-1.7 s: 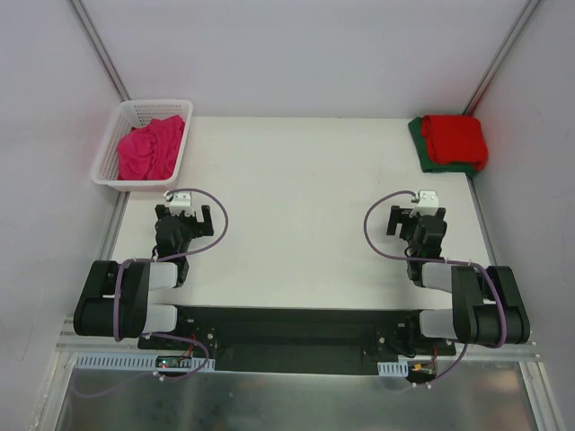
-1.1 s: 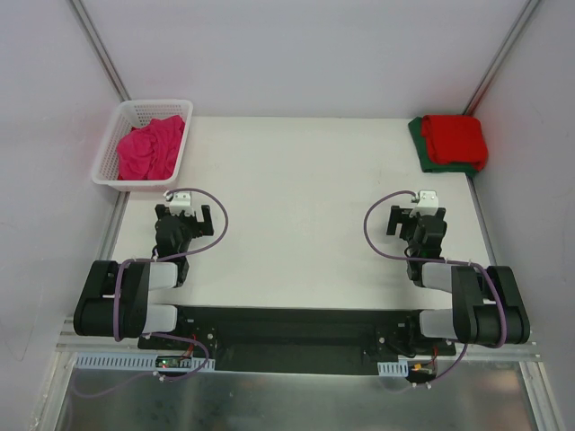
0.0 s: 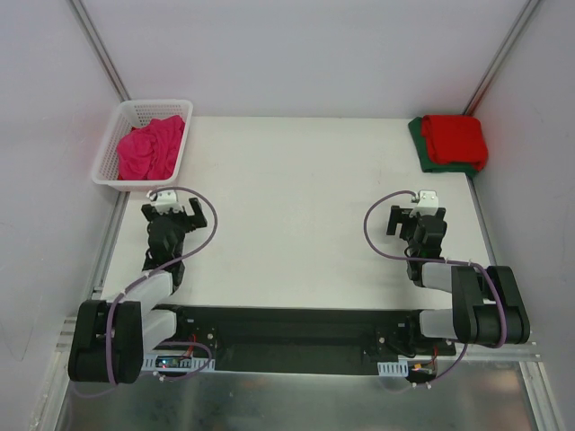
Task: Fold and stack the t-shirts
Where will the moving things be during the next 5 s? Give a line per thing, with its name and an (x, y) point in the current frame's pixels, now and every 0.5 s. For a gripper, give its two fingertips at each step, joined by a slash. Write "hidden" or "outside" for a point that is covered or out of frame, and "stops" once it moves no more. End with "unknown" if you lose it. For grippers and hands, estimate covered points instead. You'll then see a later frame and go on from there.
pink t-shirt: (151, 149) (151, 149) (151, 149) (151, 149) (151, 149) (151, 149) (151, 149) (151, 149) (152, 147) (154, 144) (171, 146)
robot's left gripper: (167, 207)/(198, 203) (161, 181)/(193, 172) (139, 121)/(175, 114) (121, 125)/(156, 120) (123, 130)/(157, 125) (139, 142)/(170, 137) (140, 142)/(168, 135) (149, 148)/(173, 142) (157, 144)/(158, 144) (136, 114)/(137, 113) (163, 127)/(164, 127)

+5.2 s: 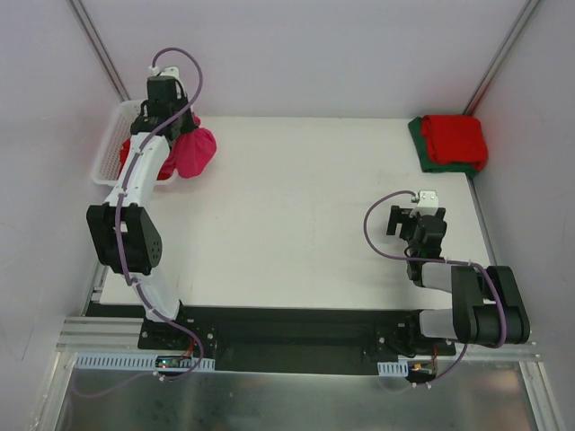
pink t-shirt: (186, 151) (219, 120) (284, 145) (318, 189) (303, 213) (301, 218) stops
robot's left gripper: (189, 122)/(190, 122) (219, 87)/(219, 87) (286, 105)/(287, 106) (301, 148)/(301, 148) (277, 204)/(278, 204) (273, 211)/(274, 211) (275, 211)/(275, 211) (274, 213)/(275, 213) stops
robot's right gripper: (393, 215)/(423, 216) (393, 215)/(423, 216) (393, 215)/(423, 216) (393, 215)/(423, 216) (393, 215)/(423, 216) (393, 215)/(423, 216) (392, 190)/(424, 192) (370, 202)/(401, 202) (352, 216)/(381, 217) (339, 213)/(366, 216) (336, 219)/(358, 221)

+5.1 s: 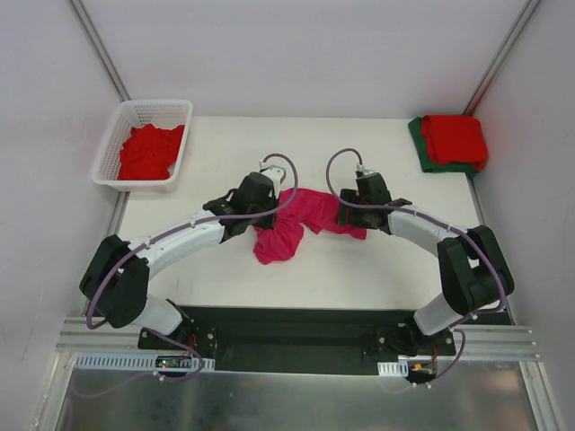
pink t-shirt: (301, 221) (301, 222) (305, 218) (316, 211) (326, 209) (333, 203) (338, 205) (365, 223) (391, 240) stops
robot's left gripper: (274, 217)/(275, 217) (273, 219)/(274, 220) (270, 206)/(271, 207) (256, 192)/(257, 192) (250, 181)/(251, 182) (251, 177)/(252, 177) (247, 176)/(250, 178) (243, 180)/(264, 193) (260, 215)/(281, 229) (297, 237)/(321, 254) (338, 243)/(361, 261)
robot's right gripper: (337, 220)/(357, 223) (345, 225)/(345, 225) (362, 198)/(362, 198) (406, 187)/(406, 187) (429, 181)/(429, 181) (434, 165)/(434, 165) (438, 161)/(438, 161) (437, 161)/(437, 161) (432, 163)/(432, 163) (432, 168)/(432, 168) (433, 175)/(433, 175)

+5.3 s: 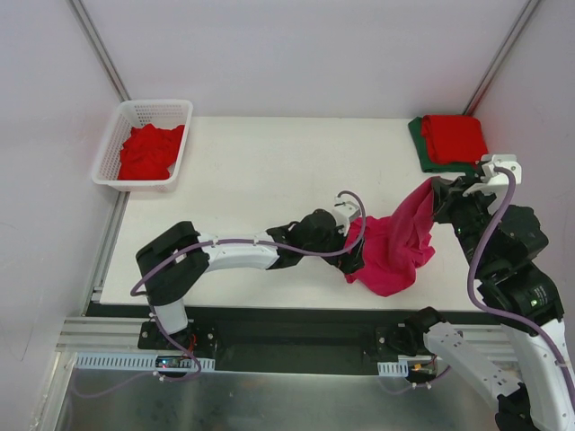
pink t-shirt: (390, 242) (390, 243) (389, 244) (387, 245) (384, 246) (374, 246) (355, 242) (340, 233) (333, 224) (350, 215) (361, 210)
robot's left gripper: (342, 247)/(364, 264) (342, 253)/(361, 267) (344, 257)/(353, 264) (346, 261)/(346, 261) (341, 258)/(341, 258) (332, 244)/(333, 245) (319, 219)/(320, 219) (314, 197)/(315, 197) (311, 172)/(311, 172) (276, 142)/(276, 142) (256, 123)/(256, 124)
robot's right gripper: (435, 178)/(435, 178) (435, 180)/(435, 180) (435, 180)/(435, 180) (434, 183)/(434, 183) (432, 186)/(432, 186) (426, 190)/(426, 190) (398, 204)/(398, 204) (380, 216)/(380, 216) (378, 236)/(378, 236) (434, 217)/(434, 217) (484, 207)/(484, 207)

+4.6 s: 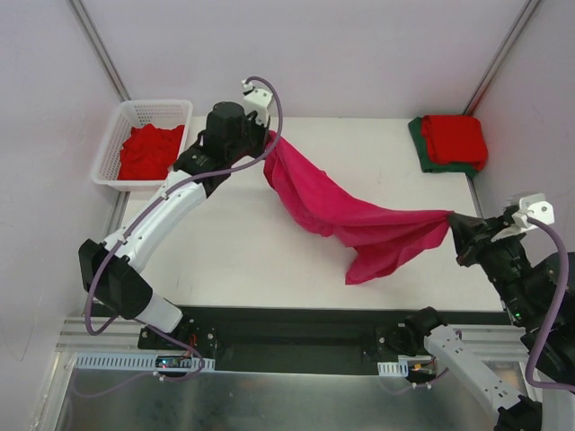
pink t-shirt: (354, 214) (363, 209) (360, 208) (352, 221) (343, 236) (333, 252) (332, 257) stops
robot's left gripper: (269, 136)/(270, 136) (252, 122)/(253, 122) (242, 121)/(243, 122) (211, 152)/(211, 153) (191, 183)/(192, 184) (279, 178)/(280, 179) (318, 180)/(318, 180) (299, 167)/(323, 180) (248, 179)/(275, 185) (243, 201)/(266, 204) (239, 201)/(260, 203)
robot's right gripper: (450, 212)/(450, 212) (488, 206)/(488, 206) (490, 205)/(490, 205) (479, 203)/(479, 203) (499, 202)/(499, 202) (416, 213)/(416, 213) (428, 213)/(428, 213) (407, 211)/(445, 212) (371, 208)/(404, 206) (319, 195)/(348, 189) (299, 203)/(323, 195)

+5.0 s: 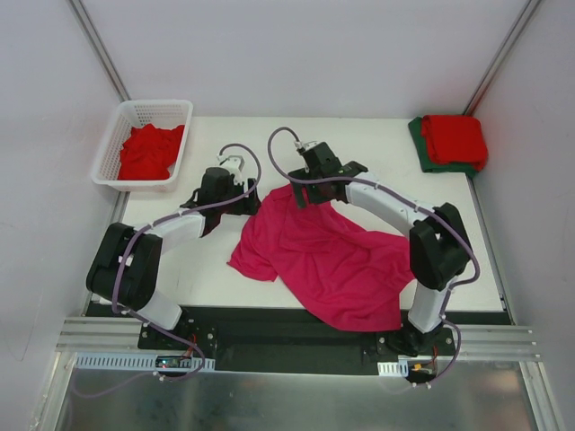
robot's left gripper: (239, 200)/(260, 203) (242, 203)/(261, 205) (242, 202)/(262, 204) (243, 203)/(262, 205) (244, 203)/(263, 205) (244, 203)/(263, 205) (245, 202)/(263, 204) (248, 199)/(266, 201) (253, 200)/(269, 202) (260, 203)/(271, 205) (274, 208)/(276, 208)
robot's right gripper: (300, 203)/(325, 195) (291, 201)/(312, 194) (287, 202)/(306, 195) (297, 198)/(303, 197) (293, 200)/(307, 195) (290, 197)/(304, 193) (288, 199)/(302, 195) (295, 198)/(296, 198) (302, 199)/(302, 199) stops

